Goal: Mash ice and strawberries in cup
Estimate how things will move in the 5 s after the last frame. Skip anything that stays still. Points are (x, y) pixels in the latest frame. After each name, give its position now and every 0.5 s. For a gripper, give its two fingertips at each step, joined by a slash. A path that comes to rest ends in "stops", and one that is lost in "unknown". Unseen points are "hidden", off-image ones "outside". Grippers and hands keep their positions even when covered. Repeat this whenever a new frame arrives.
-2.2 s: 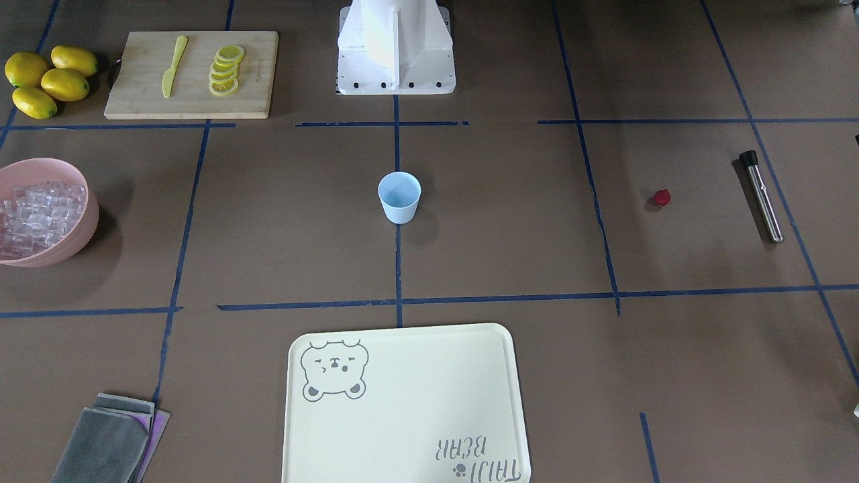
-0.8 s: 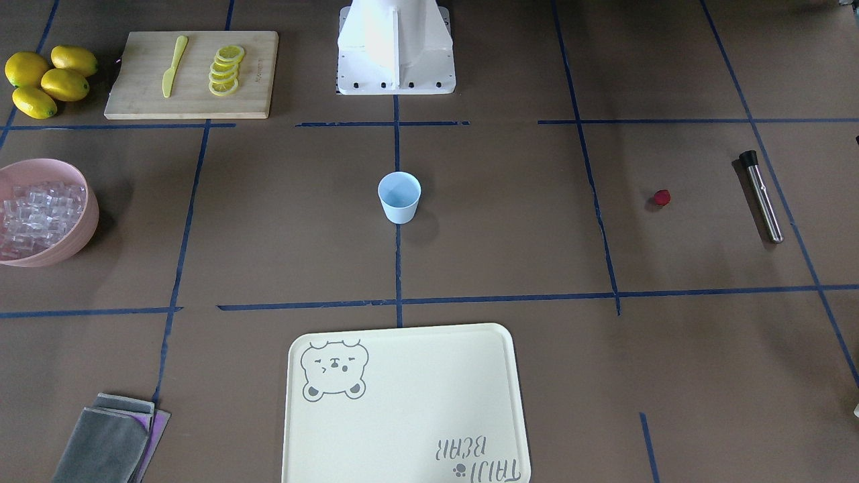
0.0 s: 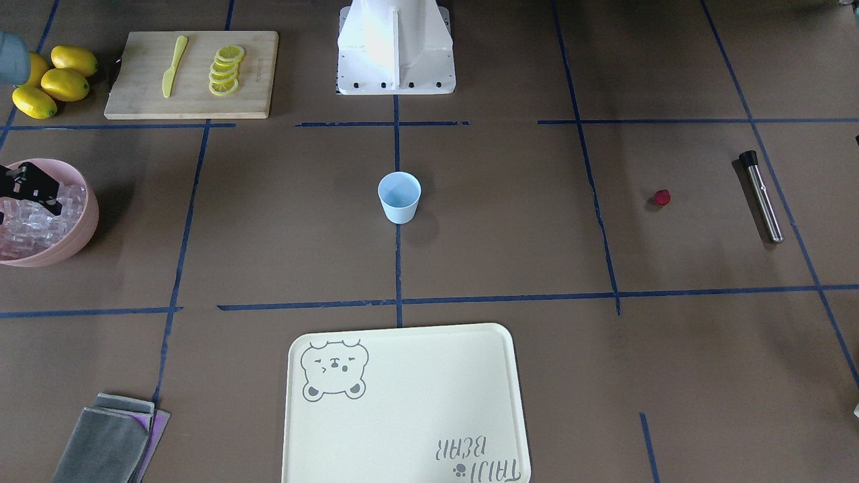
clear ice cube: (39, 225) (39, 225) (39, 225) (39, 225) (39, 225) (39, 222) (118, 217) (230, 214) (328, 194) (392, 181) hidden
robot's right gripper: (60, 213)/(8, 222) (64, 222)/(15, 231) (63, 224)/(19, 232) (64, 224)/(26, 231) (55, 226)/(40, 229) (53, 222)/(37, 225) (95, 226)/(78, 230) (246, 218)/(230, 221) (378, 196)/(363, 196) (403, 188)/(389, 189) (413, 186)/(383, 187)

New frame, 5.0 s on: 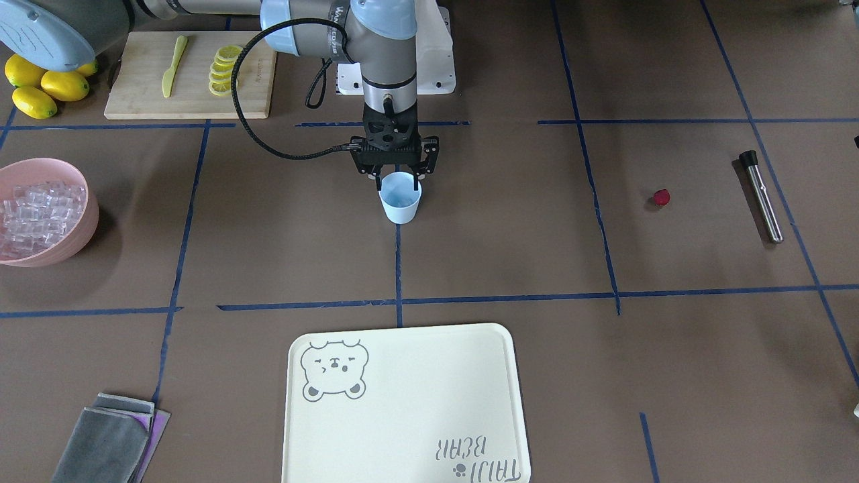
clear ice cube: (36, 199) (36, 199) (36, 199) (36, 199) (36, 199) (36, 199) (36, 199) (36, 199) (51, 199) (70, 200) (196, 200)
robot's right gripper: (414, 186)/(383, 186) (393, 193)/(342, 194) (236, 189)/(179, 196) (97, 175)/(40, 187) (58, 185)/(3, 195) (56, 192)/(6, 199) (61, 193)/(17, 200) (55, 195)/(28, 200) (53, 194)/(38, 197) (73, 194)/(56, 197) (209, 199)/(191, 204)

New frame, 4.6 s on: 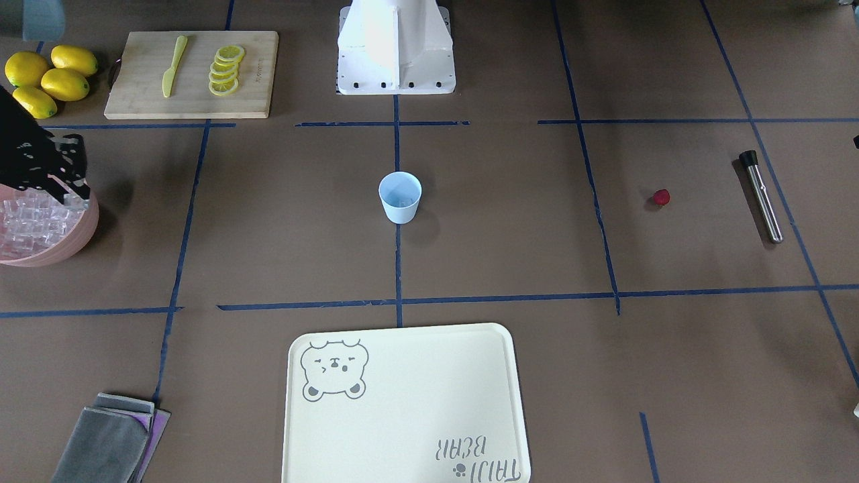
clear ice cube: (74, 200) (227, 200) (339, 199) (368, 197) (396, 195) (401, 197) stops
robot's right gripper: (93, 198)/(76, 202) (241, 200)/(224, 204) (372, 191)/(357, 193) (417, 182)/(402, 183) (412, 181)/(397, 182) (426, 176)/(381, 179) (336, 191)/(282, 196) (147, 184)/(86, 196) (51, 181)/outside (43, 201)/outside (57, 214)/(2, 225)

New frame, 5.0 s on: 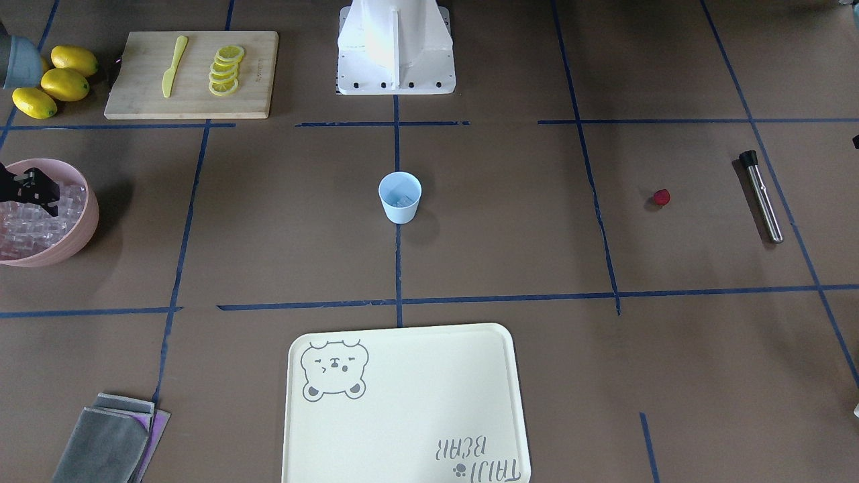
clear ice cube: (24, 215) (24, 215) (24, 215) (24, 215) (24, 215) (42, 214) (74, 213) (111, 211) (276, 193) (360, 190) (397, 196)
robot's right gripper: (57, 214)/(2, 225) (57, 213)/(6, 223) (58, 212)/(7, 222) (55, 210)/(8, 220) (49, 212)/(15, 218) (41, 212)/(25, 216) (34, 209)/(17, 213) (123, 211)/(105, 214) (300, 194)/(285, 195) (398, 179)/(383, 178) (415, 178)/(390, 177)

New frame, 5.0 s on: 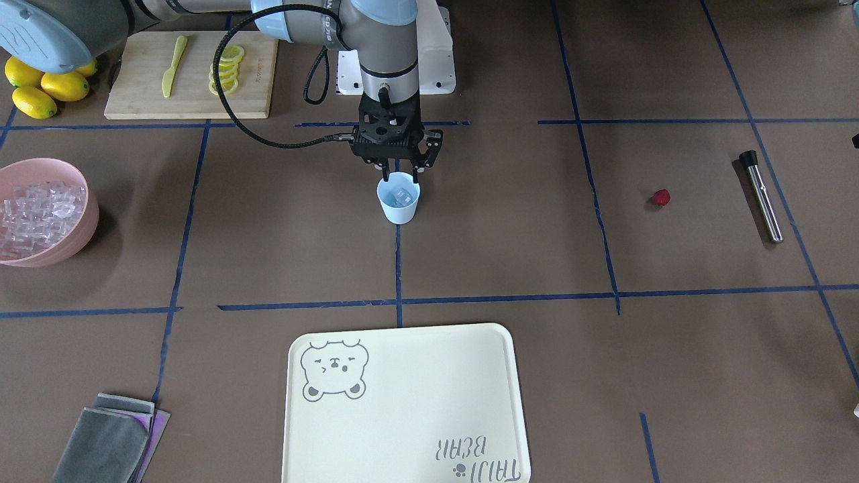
robot's left gripper: outside/(857, 144) outside/(857, 144) outside/(858, 144) outside outside outside/(837, 178) (798, 193)/(747, 182) (726, 205)/(682, 197) (695, 206)/(653, 200) (681, 204)/(643, 197) (663, 201)/(649, 199)
robot's right gripper: (415, 178)/(390, 177) (419, 180)/(368, 177) (331, 229)/(274, 228) (131, 258)/(63, 269) outside outside outside stops

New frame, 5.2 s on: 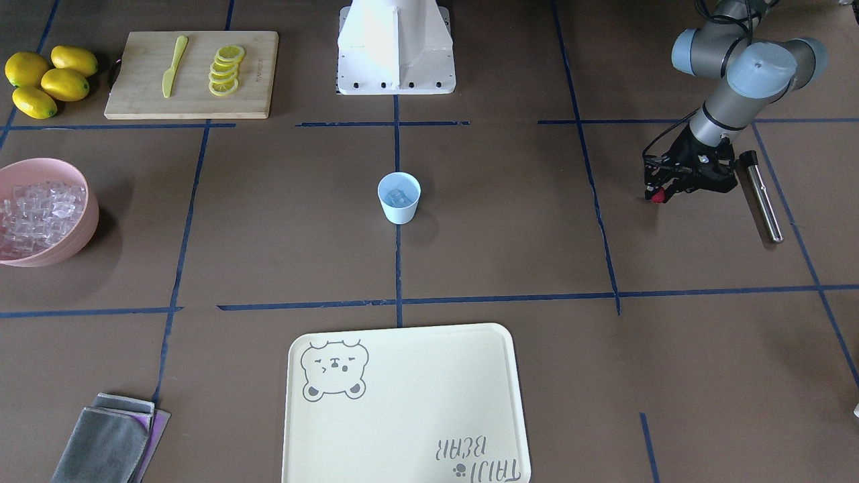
red strawberry: (658, 196) (604, 197) (549, 198) (490, 199) (432, 201) (405, 202) stops
robot's left gripper: (661, 201)/(646, 198) (634, 202)/(618, 199) (532, 193)/(515, 192) (434, 179)/(416, 179) (408, 175)/(389, 176) (429, 178)/(378, 180) (470, 176)/(419, 174) (628, 167)/(572, 158) (819, 148)/(758, 134) outside/(848, 116) outside/(855, 139)

